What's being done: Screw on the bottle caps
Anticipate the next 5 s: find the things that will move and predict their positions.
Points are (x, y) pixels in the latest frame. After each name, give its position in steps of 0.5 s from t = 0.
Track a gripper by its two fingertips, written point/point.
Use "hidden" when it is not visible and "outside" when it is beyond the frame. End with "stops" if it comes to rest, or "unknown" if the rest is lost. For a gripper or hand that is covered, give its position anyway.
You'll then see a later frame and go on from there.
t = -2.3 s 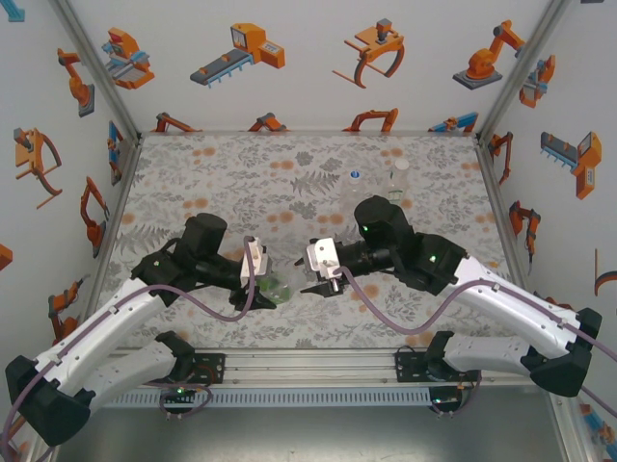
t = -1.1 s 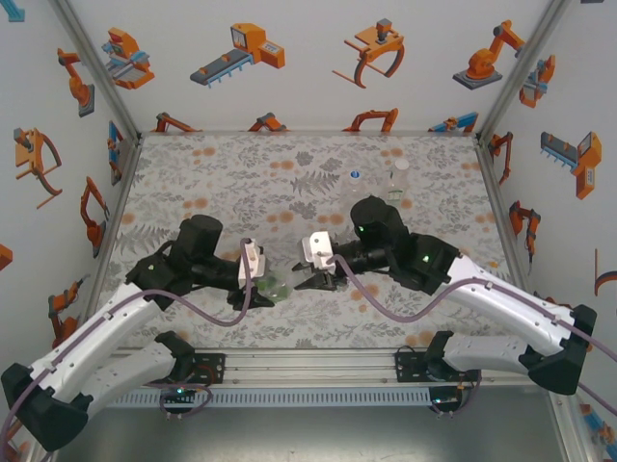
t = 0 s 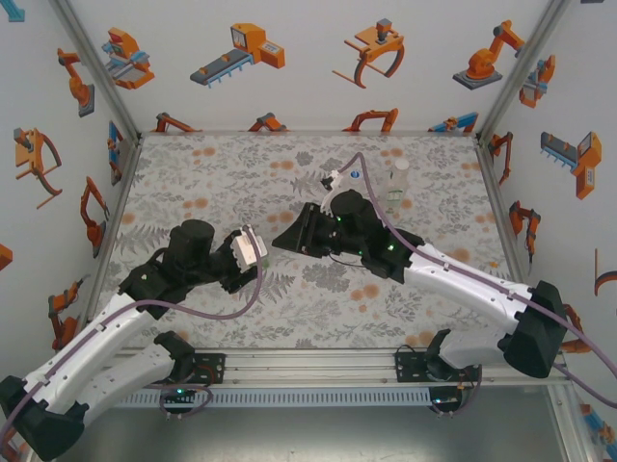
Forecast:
clear bottle with green label: (258, 258) (265, 265) (281, 280) (282, 280) (282, 280) (282, 280) (282, 280) (282, 280) (280, 279) (271, 275) (262, 263)
robot's left gripper: (259, 247)/(267, 266) (269, 252)/(275, 272) (283, 273)/(282, 294) (284, 274)/(282, 295) (284, 274)/(282, 295) (284, 274)/(282, 295) (284, 274)/(282, 295) (284, 274)/(282, 295) (282, 276)/(281, 298) (274, 265)/(276, 286) (262, 253)/(269, 272)
robot's right gripper: (281, 225)/(289, 228) (282, 229)/(295, 224) (300, 277)/(300, 246) (296, 287)/(290, 257) (292, 284)/(286, 260) (291, 283)/(286, 260) (292, 286)/(286, 264) (291, 283)/(286, 264) (288, 272)/(288, 270) (281, 251)/(285, 243) (278, 231)/(285, 231)

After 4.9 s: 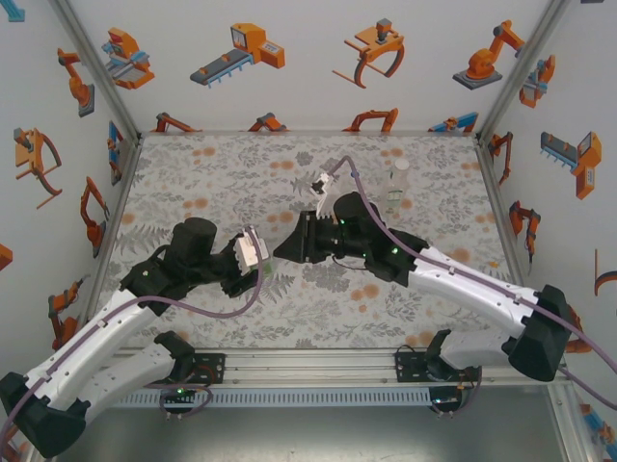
clear bottle with green label: (261, 264) (265, 262) (285, 244) (303, 216) (312, 200) (314, 198) stops
robot's left gripper: (264, 254)/(270, 273) (262, 242)/(272, 269) (262, 237)/(274, 268) (263, 238)/(274, 269) (265, 239)/(275, 270) (265, 239)/(276, 271) (265, 239)/(276, 271) (262, 236)/(275, 269) (257, 219)/(279, 250) (216, 220)/(248, 236) (193, 221)/(225, 228)
robot's right gripper: (279, 232)/(286, 232) (283, 228)/(292, 229) (297, 212)/(306, 212) (301, 177)/(311, 175) (309, 164)/(319, 162) (311, 163)/(321, 160) (309, 163)/(322, 160) (308, 157)/(326, 153) (335, 175)/(371, 165) (396, 214)/(432, 210) (421, 224)/(455, 227)

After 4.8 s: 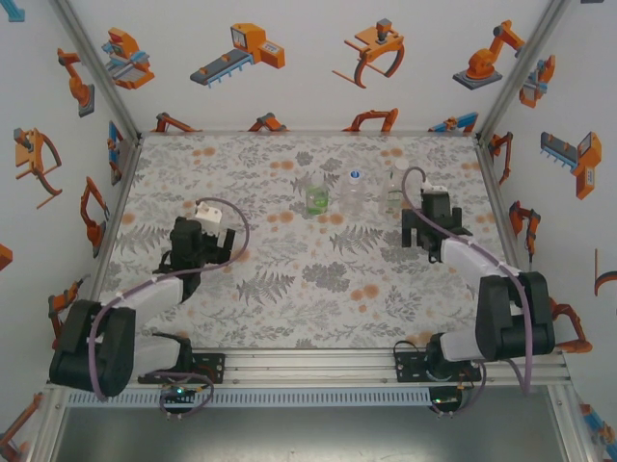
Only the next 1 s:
robot's left gripper: (198, 224)/(230, 233) (185, 217)/(217, 220) (184, 217)/(214, 218)

